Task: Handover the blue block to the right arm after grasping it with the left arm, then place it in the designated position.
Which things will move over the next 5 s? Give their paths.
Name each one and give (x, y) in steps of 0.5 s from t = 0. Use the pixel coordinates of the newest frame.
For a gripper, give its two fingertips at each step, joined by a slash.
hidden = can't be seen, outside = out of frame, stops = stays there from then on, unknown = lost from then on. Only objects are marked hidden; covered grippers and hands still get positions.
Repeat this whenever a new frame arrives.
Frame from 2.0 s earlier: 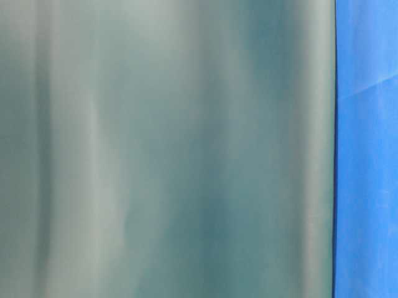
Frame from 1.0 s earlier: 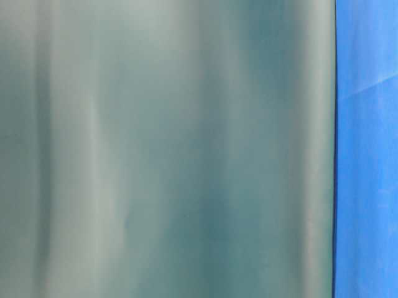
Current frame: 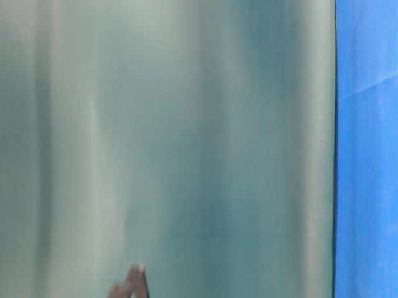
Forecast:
left gripper: (134, 266)/(142, 266) (148, 159)/(160, 161) (180, 132)/(187, 140) (217, 128)/(218, 136) (236, 130)/(235, 135) (244, 130)/(241, 135) (244, 130)/(241, 135) (287, 135)/(279, 139) (347, 142)/(339, 145) (397, 149)/(397, 151) (397, 151)/(397, 153)

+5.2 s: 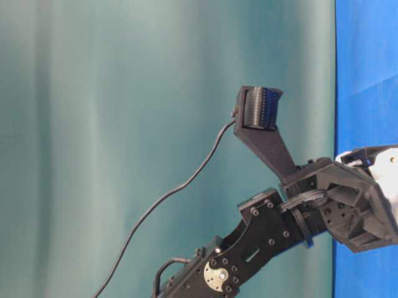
blue block: hidden hidden (357, 143) (258, 146) (240, 146) (221, 146) (211, 148) (202, 149) (141, 141) (124, 148) (126, 150)
left gripper: (397, 152)/(397, 154) (397, 151)/(397, 153) (375, 146)/(371, 148) (284, 145)/(276, 147) (266, 145)/(259, 147) (247, 145)/(241, 148) (237, 146)/(231, 149) (226, 146)/(221, 149) (157, 125)/(159, 133) (134, 128)/(141, 136) (136, 129)/(143, 138)

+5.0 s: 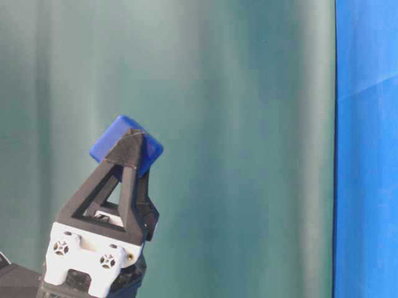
right gripper: outside outside outside outside outside outside outside outside (95, 145)/(170, 132) (95, 182)/(173, 172) (101, 185)/(166, 173)

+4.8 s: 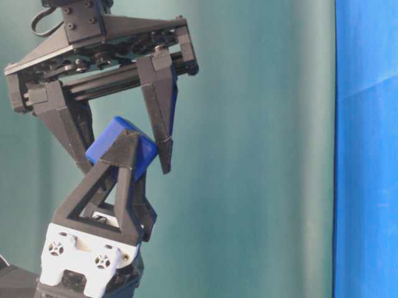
blue block: (121, 150) (121, 151) (123, 147) (126, 141) (124, 113) (114, 59) (107, 49) (98, 33) (104, 27) stops
left gripper: (131, 130)/(140, 139) (131, 130)/(140, 139) (128, 133)/(139, 141) (122, 137)/(136, 145) (120, 146)/(137, 153) (121, 157)/(138, 161) (121, 160)/(137, 163) stops
right gripper: (101, 184)/(166, 173) (102, 185)/(167, 173) (103, 180)/(169, 168) (106, 172)/(171, 159) (109, 148)/(168, 130) (102, 100)/(158, 79) (102, 88)/(147, 67) (112, 68)/(124, 50) (126, 57)/(120, 44) stops

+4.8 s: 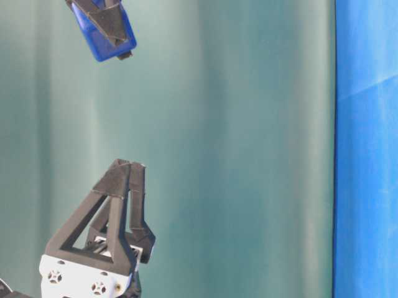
blue block: (104, 27) (105, 27) (127, 19) (149, 11) (161, 9) (197, 32) (290, 87) (378, 144) (395, 167) hidden hidden
right gripper: (126, 57)/(121, 44) (127, 57)/(122, 43) (149, 45)/(146, 30) (170, 32)/(169, 16) (183, 29)/(183, 12) (216, 54)/(226, 40) (306, 108)/(329, 101) (387, 162)/(394, 160) (397, 183)/(397, 185) (397, 189)/(397, 193) (397, 189)/(397, 199)

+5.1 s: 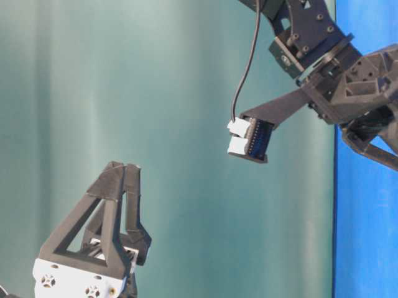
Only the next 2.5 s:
right gripper: (397, 189)/(397, 200) (375, 174)/(397, 183) (246, 132)/(258, 132) (185, 95)/(192, 95) (159, 82)/(164, 81) (144, 66)/(150, 64)

